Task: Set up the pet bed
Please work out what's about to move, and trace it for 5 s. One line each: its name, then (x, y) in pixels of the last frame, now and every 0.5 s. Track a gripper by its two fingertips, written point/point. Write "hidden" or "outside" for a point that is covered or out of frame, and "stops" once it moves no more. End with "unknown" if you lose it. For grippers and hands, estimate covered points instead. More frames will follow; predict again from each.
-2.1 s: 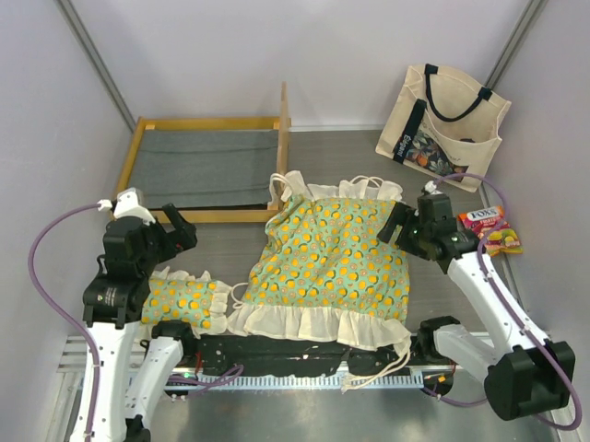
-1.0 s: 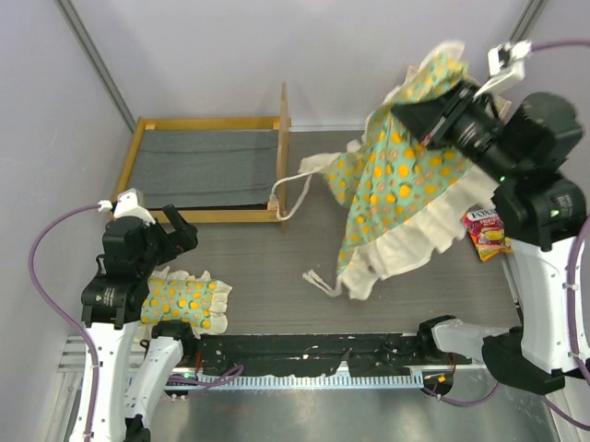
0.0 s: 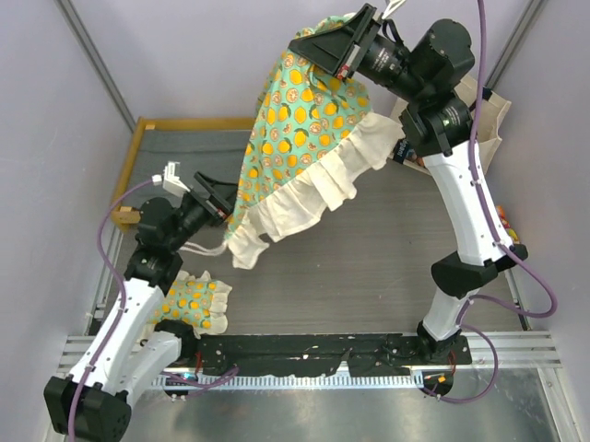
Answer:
large lemon-print ruffled cushion: (306, 143) (308, 152) (309, 167) (264, 167) (205, 159) (206, 183) (203, 196) (203, 196) (223, 199) (269, 204) (291, 205)
wooden pet bed frame: (206, 170) (206, 170) (206, 170) (206, 170) (206, 170) (206, 170) (206, 170) (206, 170) (226, 175) (275, 182) (301, 183)
robot's left gripper: (240, 199)/(250, 185) (270, 187)/(270, 187) (264, 179)/(264, 179) (213, 117)/(213, 117) (154, 89)/(154, 89) (145, 120)/(145, 120) (117, 163)/(148, 147) (129, 192)/(161, 175) (157, 227)/(184, 212) (187, 245)/(211, 235) (205, 278)/(231, 268)
robot's right gripper: (289, 45)/(290, 45) (291, 59)/(291, 59) (306, 66)/(307, 66) (292, 57)/(292, 56) (227, 100)/(228, 100) (217, 148)/(234, 141) (266, 100)/(296, 93) (266, 156)/(291, 154) (291, 160)/(306, 159) (374, 176)/(391, 176) (388, 181)/(405, 182)

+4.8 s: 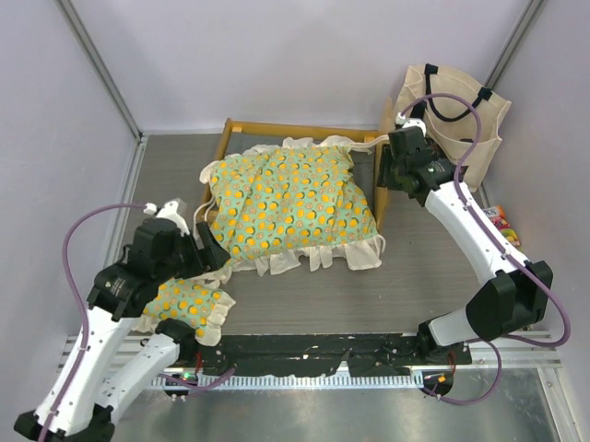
large lemon-print ruffled cushion: (290, 204) (292, 206) (294, 208) (295, 210) (295, 215) (289, 259) (285, 264) (289, 232) (289, 227) stops
wooden pet bed frame: (301, 182) (303, 184) (305, 185) (307, 187) (308, 191) (300, 231) (295, 233) (298, 201) (299, 196) stops
small lemon-print pillow: (181, 303) (172, 297) (164, 292) (144, 284) (140, 281) stops
robot's left gripper: (204, 261)/(229, 254) (208, 298)/(233, 287) (204, 305)/(224, 288) (179, 283)/(195, 261) (169, 251)/(190, 229) (185, 231)/(207, 216) (193, 227)/(214, 213) (191, 221)/(213, 208) (213, 231)/(236, 220) (212, 237)/(236, 227) (235, 225)/(235, 225)
robot's right gripper: (385, 179)/(402, 180) (388, 181)/(405, 182) (389, 183)/(406, 185) (390, 188)/(407, 189) (388, 197)/(405, 198) (394, 221)/(398, 220) (386, 217)/(390, 216) (389, 192)/(395, 192) (387, 144)/(423, 146) (326, 199)/(356, 192) (332, 202)/(334, 201)

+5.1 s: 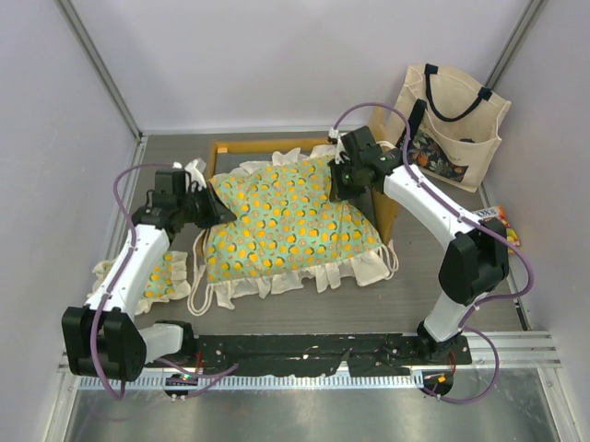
large lemon-print ruffled cushion: (289, 225) (293, 153) (290, 177) (296, 191) (297, 192) (298, 192) (296, 192) (296, 192) (304, 193) (314, 194) (317, 194)
wooden pet bed frame: (299, 196) (299, 196) (299, 196) (299, 196) (299, 196) (299, 196) (299, 196) (299, 196) (306, 198) (316, 200) (319, 201)
robot's left gripper: (235, 216)/(235, 216) (232, 127)/(232, 127) (242, 174)/(242, 174) (244, 187)/(244, 187) (229, 203)/(246, 198) (196, 204)/(224, 199) (194, 242)/(222, 233) (187, 244)/(214, 231) (210, 250)/(216, 246) (216, 261)/(232, 251) (197, 259)/(216, 248)
robot's right gripper: (333, 198)/(333, 198) (345, 109)/(346, 109) (343, 175)/(343, 175) (352, 168)/(353, 168) (350, 184)/(369, 184) (329, 184)/(340, 183) (315, 219)/(326, 218) (289, 215)/(304, 212) (282, 229)/(296, 226) (260, 258)/(283, 249) (244, 253)/(270, 242)

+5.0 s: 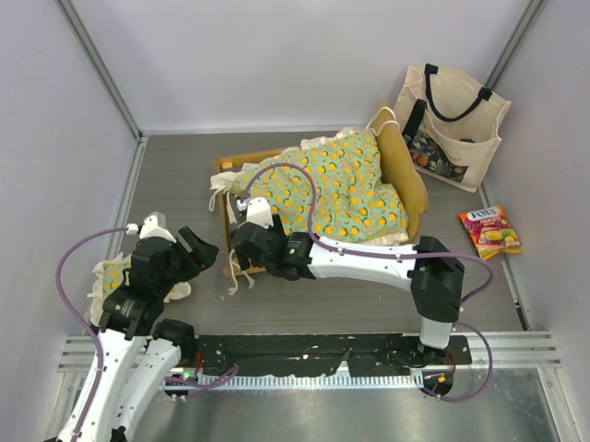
robot's left gripper: (197, 259)/(216, 248) (197, 261)/(216, 251) (220, 250)/(238, 246) (243, 227)/(256, 230) (253, 238)/(267, 245) (261, 246)/(263, 247) (257, 234)/(257, 234) (254, 221)/(254, 221) (255, 205)/(255, 206) (259, 224)/(259, 224) (261, 227)/(261, 227)
robot's right gripper: (244, 253)/(271, 242) (265, 249)/(267, 248) (275, 221)/(276, 220) (281, 218)/(282, 217) stops

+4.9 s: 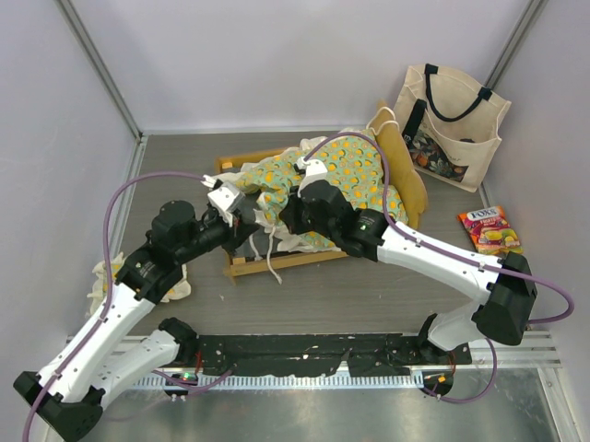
large lemon-print ruffled cushion: (327, 190) (327, 190) (325, 192) (323, 193) (320, 195) (318, 196) (317, 196) (317, 196) stops
robot's left gripper: (259, 224)/(259, 225) (254, 233)/(254, 233) (259, 252)/(259, 252) (238, 255)/(252, 255) (213, 259)/(238, 252) (212, 270)/(236, 261) (218, 275)/(240, 267) (230, 286)/(249, 279) (243, 282)/(261, 277) (243, 269)/(256, 264) (263, 270)/(263, 270)
robot's right gripper: (283, 214)/(284, 213) (282, 215)/(283, 215) (279, 221)/(279, 221) (272, 229)/(273, 229) (267, 237)/(268, 237) (254, 251)/(273, 245) (283, 266)/(290, 263) (285, 265)/(289, 263) (280, 260)/(284, 258) (281, 257)/(285, 255) (280, 275)/(295, 269)

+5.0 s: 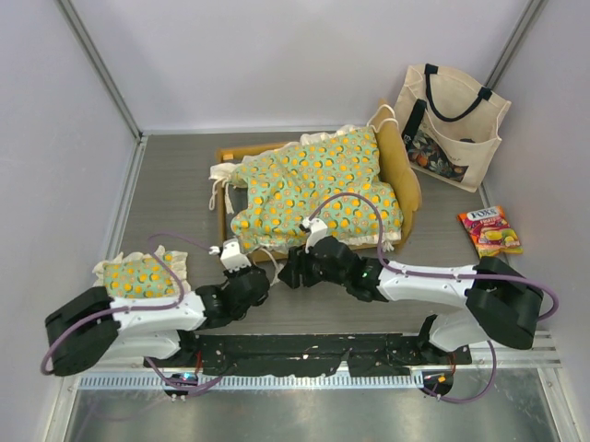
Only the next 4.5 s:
robot's left gripper: (262, 270)/(262, 270) (244, 282)/(244, 282) (241, 286)/(241, 286) (237, 286)/(237, 286) (234, 284)/(234, 284) (236, 288)/(236, 288) (230, 286)/(232, 286) (225, 291)/(241, 285) (203, 269)/(229, 259) (214, 236)/(236, 227)
robot's right gripper: (279, 275)/(294, 269) (271, 273)/(285, 268) (258, 277)/(271, 272) (259, 289)/(259, 289) (263, 309)/(263, 308) (259, 314)/(262, 312) (260, 311)/(273, 301) (260, 305)/(273, 296) (274, 275)/(287, 271) (267, 240)/(284, 235)

